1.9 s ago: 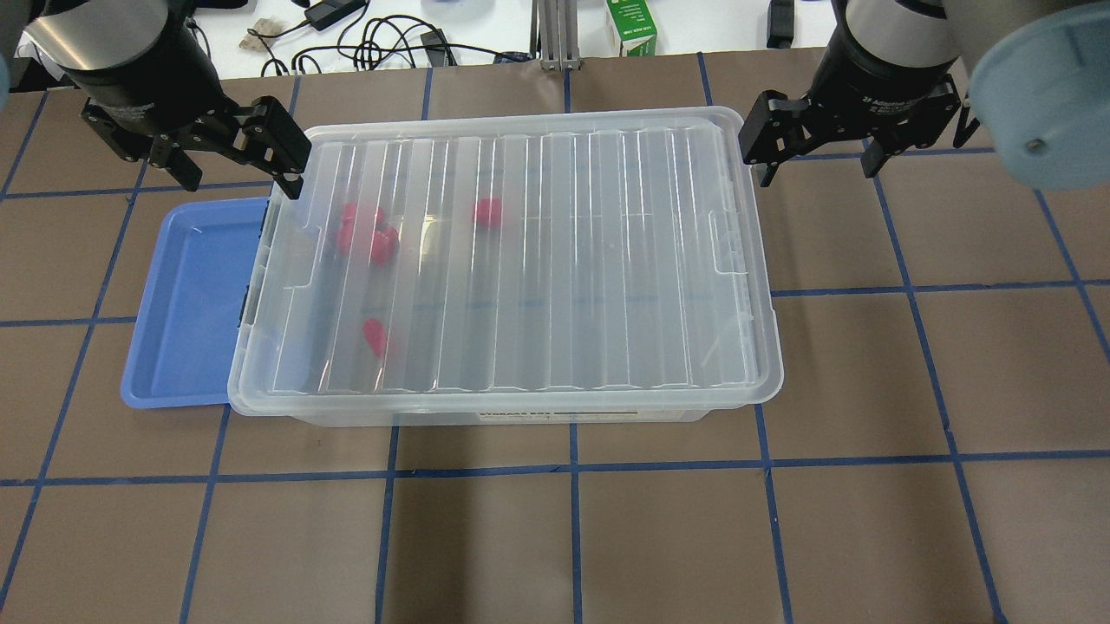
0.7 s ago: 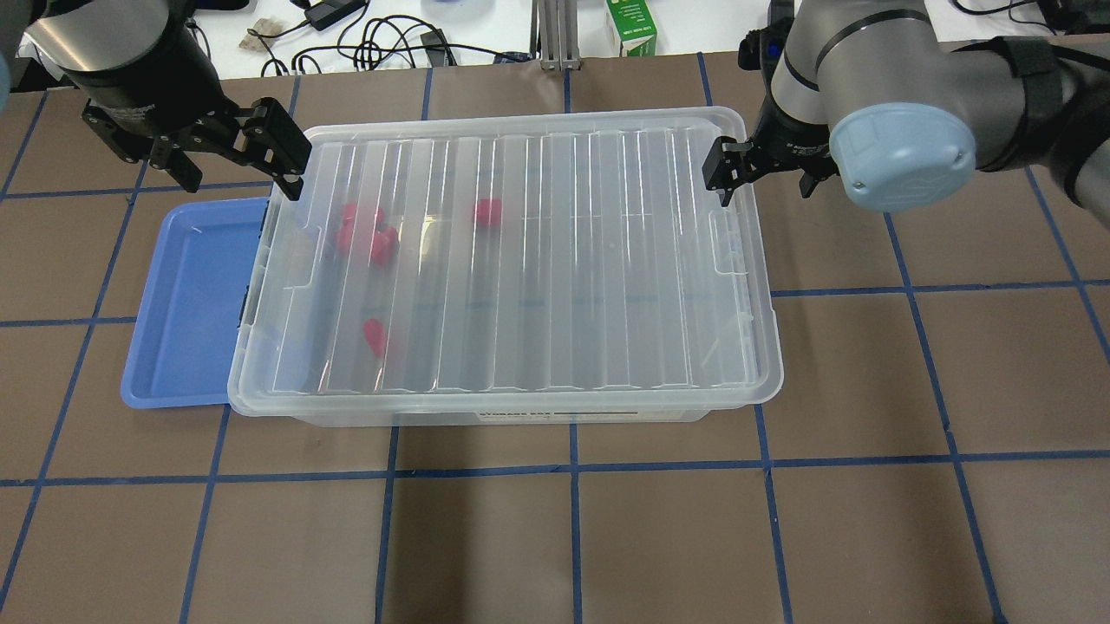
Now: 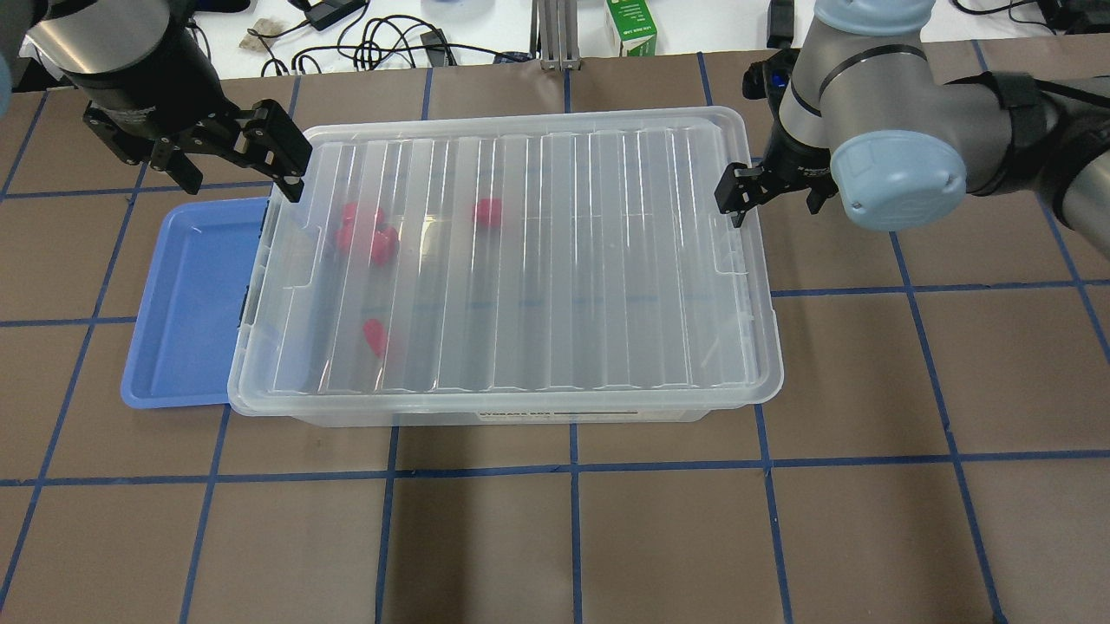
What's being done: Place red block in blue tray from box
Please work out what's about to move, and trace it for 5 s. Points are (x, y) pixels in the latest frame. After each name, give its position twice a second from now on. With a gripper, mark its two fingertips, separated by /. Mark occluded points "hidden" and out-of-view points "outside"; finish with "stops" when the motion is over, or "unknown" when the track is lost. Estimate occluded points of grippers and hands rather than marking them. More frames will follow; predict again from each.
clear plastic box lid: (510, 257) (577, 251) (638, 246) (671, 244) (679, 243) stops
robot's left gripper: (205, 188)/(298, 196) (205, 188)/(298, 196) (205, 188)/(297, 196) (205, 188)/(297, 195) (206, 188)/(298, 195) (242, 210)/(326, 217) (301, 265)/(371, 271) (318, 300)/(388, 287) (328, 333)/(393, 310) (340, 341)/(402, 316) (350, 351)/(409, 326)
robot's right gripper: (740, 217)/(810, 206) (798, 210)/(868, 198) (864, 205)/(936, 196) (901, 205)/(975, 197) (906, 200)/(980, 193) (928, 169)/(1012, 163) (861, 159)/(959, 159) (760, 163)/(855, 166) stops

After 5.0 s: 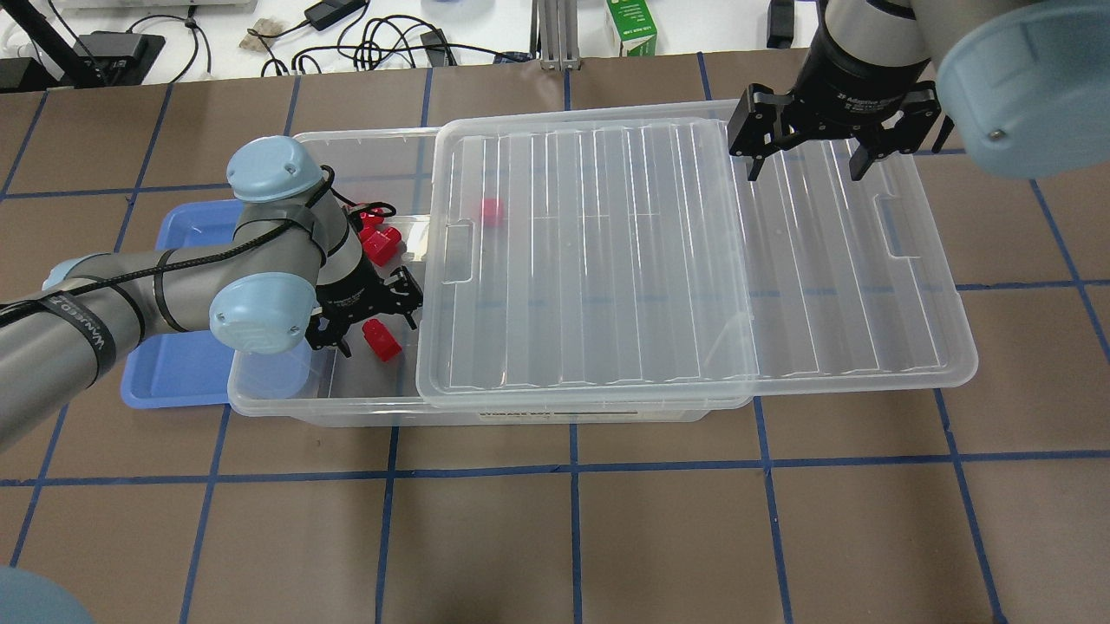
clear plastic box lid: (680, 243) (680, 243) (680, 243) (680, 243) (680, 243) (680, 243) (680, 243) (675, 243) (617, 246) (538, 251) (498, 258)
red block: (380, 338) (379, 336) (372, 323) (338, 254) (226, 232) (184, 282) (202, 308) (224, 317) stops
robot's left gripper: (349, 350)/(409, 325) (352, 361)/(408, 338) (370, 345)/(392, 336) (335, 277)/(360, 268) (227, 239)/(254, 236) (180, 292)/(202, 292) (198, 320)/(218, 320) (160, 297)/(207, 298) (130, 216)/(198, 224) (171, 197)/(248, 209) (238, 201)/(323, 208)
robot's right gripper: (755, 170)/(849, 171) (754, 171)/(848, 171) (755, 171)/(849, 172) (759, 171)/(852, 170) (840, 156)/(932, 145) (985, 164)/(1073, 148) (982, 212)/(1057, 205) (943, 237)/(1015, 238) (871, 230)/(943, 233) (787, 224)/(859, 225) (749, 215)/(821, 213)

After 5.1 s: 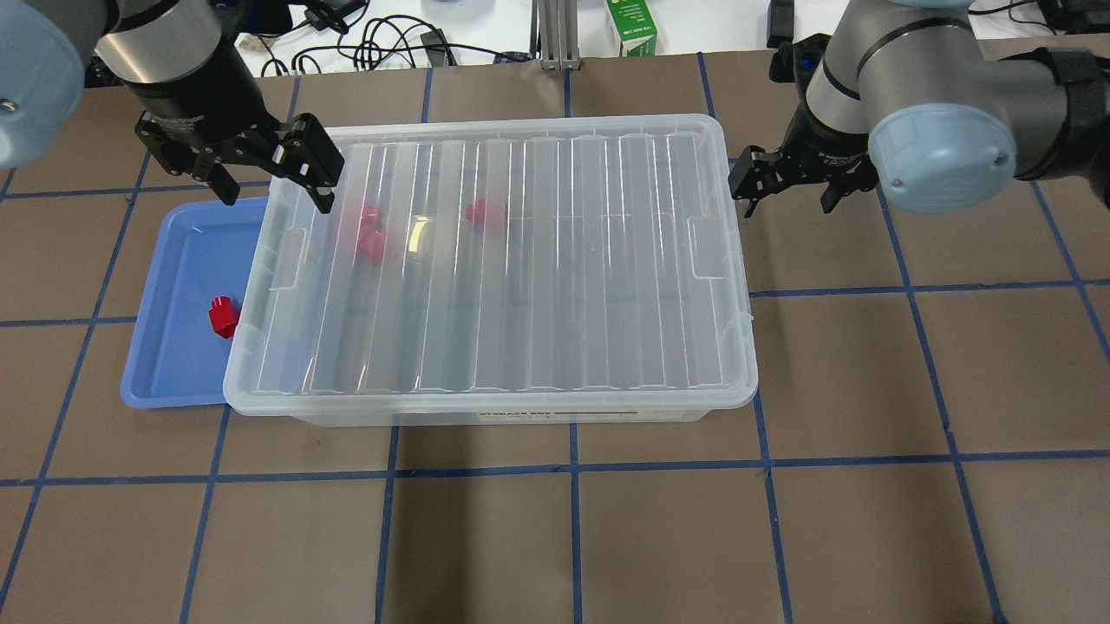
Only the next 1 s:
robot's right gripper: (750, 208)/(823, 205) (774, 167)/(859, 163) (754, 164)/(849, 161)

